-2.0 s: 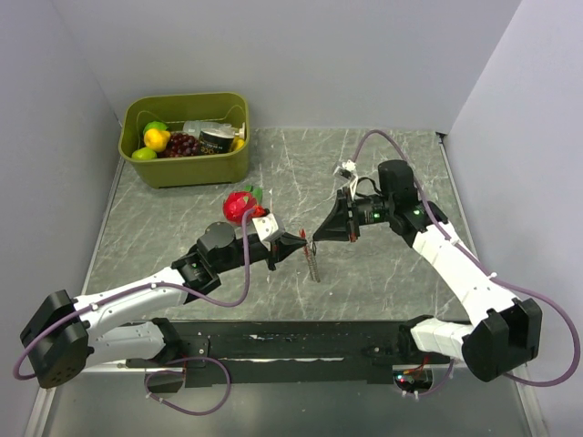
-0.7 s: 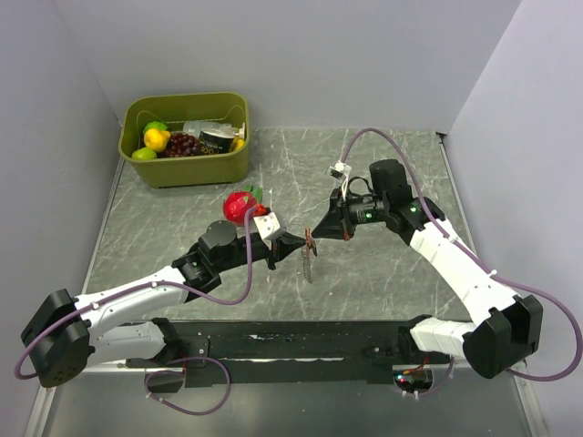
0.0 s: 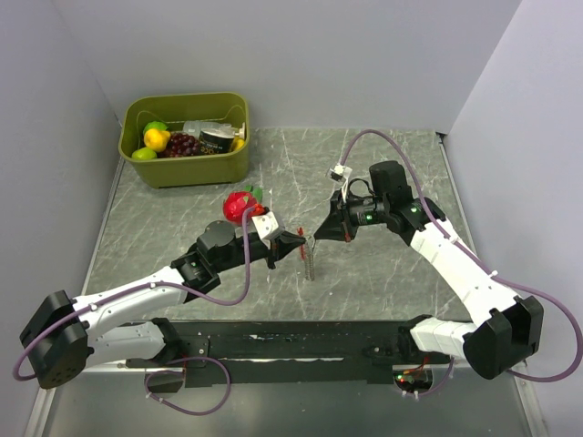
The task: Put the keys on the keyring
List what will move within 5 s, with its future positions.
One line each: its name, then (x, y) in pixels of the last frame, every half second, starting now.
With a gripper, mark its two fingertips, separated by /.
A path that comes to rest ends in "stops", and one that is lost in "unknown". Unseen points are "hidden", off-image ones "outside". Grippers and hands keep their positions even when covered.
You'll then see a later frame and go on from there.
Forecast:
small key with black head: (314, 245) (315, 248) (315, 249) (315, 251) (315, 253) (316, 254) (318, 255) (319, 252) (319, 250) (321, 250) (318, 257)
robot's left gripper: (305, 240)/(305, 240) (305, 239)/(305, 239) (305, 238)/(305, 238) (308, 246)/(308, 246) (309, 246)/(309, 246) (309, 246)/(309, 246) (309, 245)/(309, 245) (309, 244)/(309, 244) (305, 227)/(309, 240) (306, 207)/(307, 225) (308, 235)/(307, 245)
robot's right gripper: (315, 235)/(315, 235) (313, 238)/(321, 225) (320, 239)/(325, 216) (318, 240)/(316, 223) (311, 243)/(309, 234) (311, 244)/(310, 235) (312, 245)/(312, 239) (311, 240)/(311, 240) (314, 238)/(314, 238) (317, 240)/(317, 240) (313, 253)/(313, 253)

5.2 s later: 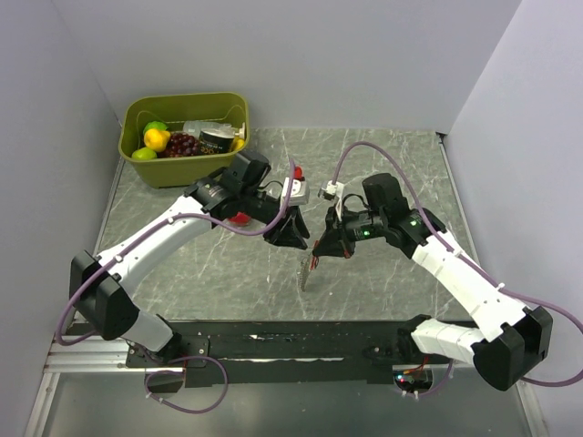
metal keyring holder with red handle: (308, 267) (308, 264) (309, 262) (312, 262) (311, 255) (309, 258) (311, 260) (312, 261) (310, 256) stops
small key with black head: (316, 259) (316, 259) (317, 258) (316, 254) (319, 246) stops
robot's left gripper: (309, 237)/(307, 247) (312, 240)/(310, 247) (312, 246)/(312, 246) (315, 243)/(315, 243) (313, 235)/(313, 235) (311, 243)/(311, 243) (312, 243)/(312, 243) (313, 243)/(313, 243) (314, 238)/(314, 238) stops
robot's right gripper: (313, 252)/(313, 252) (313, 250)/(313, 250) (313, 248)/(313, 248) (313, 250)/(319, 231) (323, 235)/(331, 217) (324, 246)/(325, 226) (323, 249)/(321, 231) (319, 246)/(318, 241) (318, 244)/(318, 244) stops

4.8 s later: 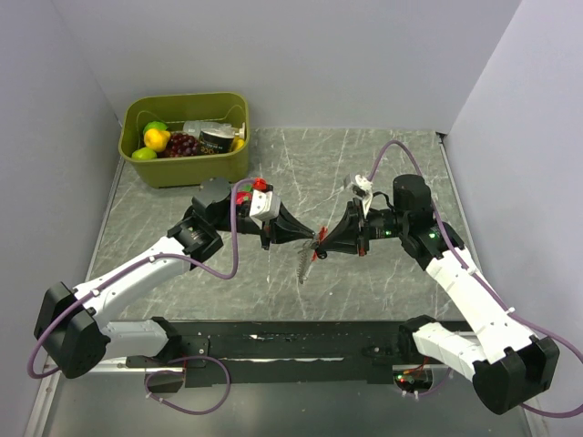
small key with black head: (322, 253) (316, 244) (314, 240) (315, 240) (314, 239) (316, 242) (315, 244) (308, 247) stops
robot's left gripper: (314, 234)/(314, 234) (313, 233)/(313, 233) (312, 230)/(312, 230) (312, 230)/(312, 230) (313, 229)/(313, 229) (312, 228)/(312, 231) (304, 208)/(303, 224) (301, 223)/(299, 236) (303, 226)/(301, 236) (306, 231)/(305, 239) (305, 235)/(305, 235)
robot's right gripper: (319, 246)/(319, 246) (320, 249)/(321, 240) (322, 241)/(325, 220) (315, 232)/(317, 220) (314, 228)/(314, 228) (315, 231)/(315, 231) (314, 232)/(314, 232) (305, 238)/(305, 238) stops

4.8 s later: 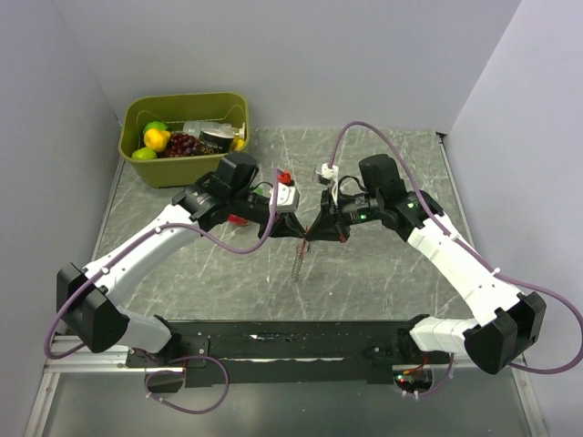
metal keyring holder with red handle: (301, 255) (299, 254) (305, 248) (306, 241) (308, 237) (304, 232) (305, 233) (302, 236) (304, 238) stops
small key with black head: (308, 247) (309, 246) (309, 241) (310, 234) stops
robot's left gripper: (305, 235)/(305, 236) (306, 234)/(306, 234) (309, 226)/(309, 226) (307, 220)/(307, 220) (305, 213)/(305, 213) (305, 215)/(305, 215) (307, 217)/(307, 217) stops
robot's right gripper: (305, 237)/(305, 237) (306, 236)/(306, 236) (308, 239)/(313, 222) (321, 226)/(326, 208) (321, 229)/(323, 209) (314, 231)/(315, 214) (309, 221)/(309, 216) (309, 219)/(309, 219) (309, 220)/(309, 220) (312, 231)/(315, 213) (318, 226)/(320, 212)

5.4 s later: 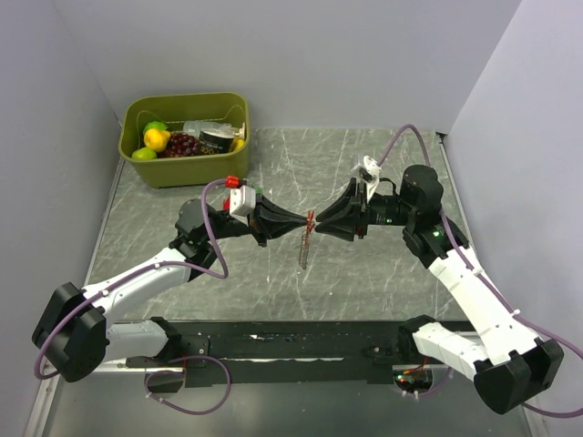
robot's left gripper: (307, 221)/(307, 221) (307, 220)/(307, 220) (307, 220)/(307, 220) (308, 222)/(308, 222) (308, 224)/(308, 224) (310, 225)/(310, 225) (312, 219)/(312, 220) (310, 215)/(308, 231) (311, 226)/(310, 235) (313, 225)/(312, 233) (314, 224)/(313, 230)

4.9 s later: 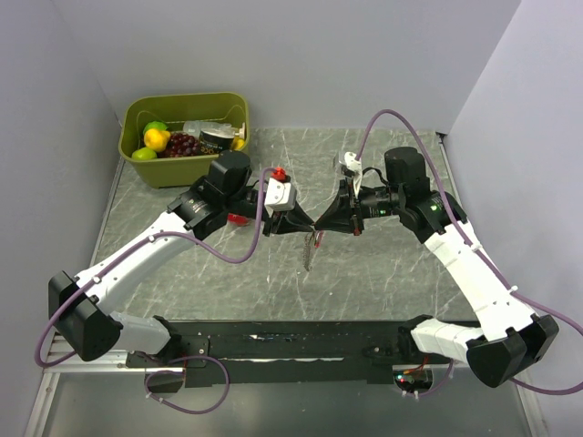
metal keyring holder with red handle: (312, 247) (312, 245) (312, 244) (312, 238) (308, 238) (296, 237) (315, 234) (314, 236) (313, 236) stops
robot's left gripper: (314, 225)/(313, 229) (313, 227)/(313, 227) (313, 228)/(313, 228) (313, 222)/(313, 222) stops
robot's right gripper: (314, 226)/(314, 226) (313, 226)/(313, 226) (314, 232)/(316, 217) (317, 224)/(318, 217) (316, 221)/(316, 221) (317, 226)/(318, 222) (318, 226)/(318, 226) (324, 234)/(327, 218) (320, 228)/(322, 216) (316, 223)/(316, 223) (311, 225)/(311, 225)

